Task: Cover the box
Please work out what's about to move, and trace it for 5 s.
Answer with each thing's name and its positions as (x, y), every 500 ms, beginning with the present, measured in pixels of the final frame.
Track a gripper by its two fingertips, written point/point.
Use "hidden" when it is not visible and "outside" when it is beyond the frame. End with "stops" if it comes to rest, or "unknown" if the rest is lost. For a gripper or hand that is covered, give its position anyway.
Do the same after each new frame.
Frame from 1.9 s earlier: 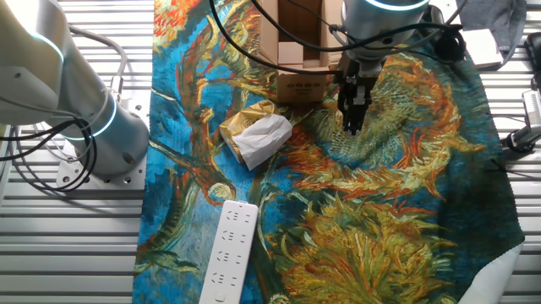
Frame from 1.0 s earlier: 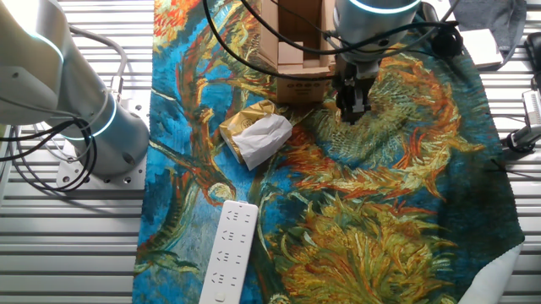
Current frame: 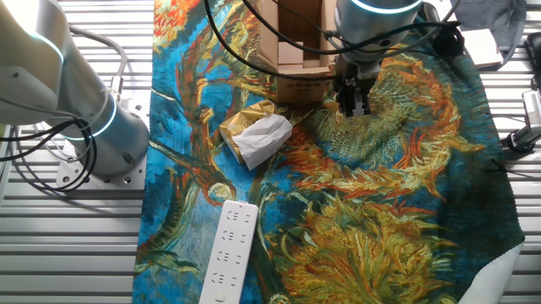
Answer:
black robot gripper: (347, 116)/(357, 115) (347, 116)/(357, 115) (347, 116)/(357, 115) (347, 116)/(357, 115) (348, 116)/(357, 114) (351, 109)/(359, 108) (352, 107)/(360, 105) stops

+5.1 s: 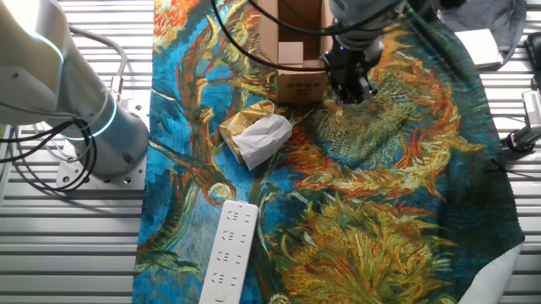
black robot gripper: (349, 103)/(359, 102) (349, 103)/(359, 102) (350, 103)/(360, 102) (347, 102)/(357, 101) (334, 97)/(344, 97) (321, 92)/(331, 92) (310, 87)/(320, 87) (309, 82)/(318, 82) (321, 74)/(330, 76) (321, 64)/(328, 67) (318, 62)/(325, 62)

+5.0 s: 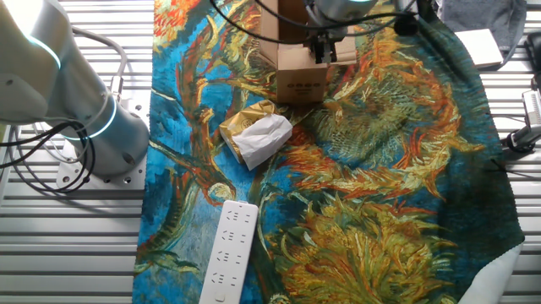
black robot gripper: (318, 62)/(325, 62) (317, 67)/(325, 67) (317, 68)/(325, 68) (314, 54)/(323, 54) (311, 39)/(320, 39) (310, 35)/(319, 35) (310, 35)/(319, 35) (309, 35)/(318, 35) (307, 28)/(316, 28) (302, 2)/(310, 1) outside

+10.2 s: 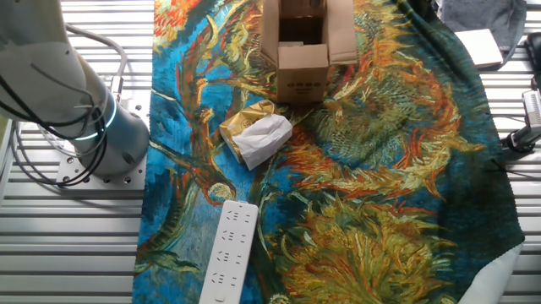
black robot gripper: (312, 6)/(317, 6) (308, 7)/(313, 6) outside outside outside outside outside outside (240, 3)/(245, 2) (240, 7)/(246, 5) (259, 4)/(264, 3)

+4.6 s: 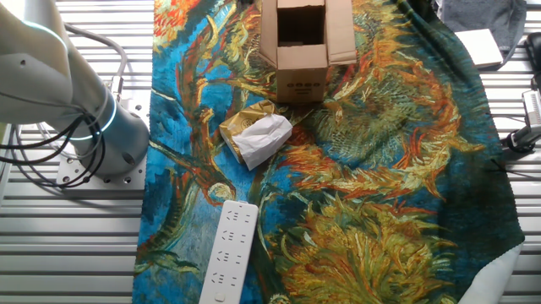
black robot gripper: (243, 5)/(249, 3) (263, 3)/(268, 3) (289, 6)/(294, 5) (292, 7)/(297, 6) stops

